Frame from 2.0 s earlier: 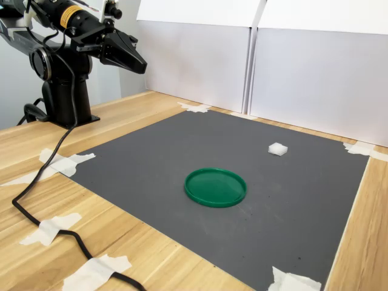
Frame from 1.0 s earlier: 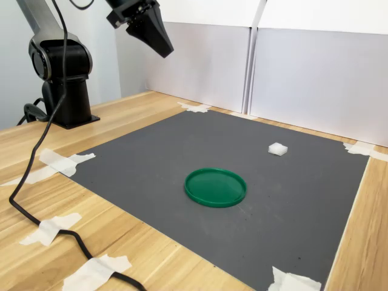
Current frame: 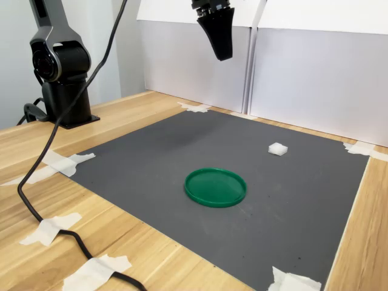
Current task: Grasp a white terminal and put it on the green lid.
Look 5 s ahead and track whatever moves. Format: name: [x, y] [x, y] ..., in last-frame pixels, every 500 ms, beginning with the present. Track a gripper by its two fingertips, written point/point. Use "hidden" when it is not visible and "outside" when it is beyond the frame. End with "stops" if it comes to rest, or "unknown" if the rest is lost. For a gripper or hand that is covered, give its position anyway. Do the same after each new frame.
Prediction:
gripper: [224, 58]/[226, 59] [264, 30]/[269, 31] [260, 59]/[270, 63] [259, 88]/[274, 97] [270, 102]/[287, 113] [269, 121]/[285, 134] [266, 137]/[280, 151] [269, 140]/[283, 153] [272, 141]/[286, 154] [272, 138]/[285, 152] [270, 145]/[280, 156]

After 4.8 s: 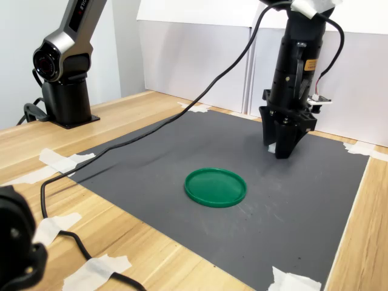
white terminal: [277, 148] [278, 147] [274, 119] [262, 113] [212, 141] [213, 169] [217, 182] stops
gripper: [269, 143]/[282, 157] [271, 143]/[281, 153] [267, 118]/[277, 126] [256, 112]/[262, 121] [207, 138]/[206, 151] [208, 163]/[208, 178] [211, 166]/[212, 185] [217, 142]/[219, 157] [237, 11]/[237, 11] outside outside

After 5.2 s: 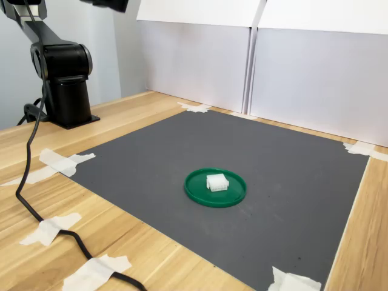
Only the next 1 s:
gripper: [125, 18]/[125, 18] [124, 53]/[124, 53] [123, 49]/[123, 49]

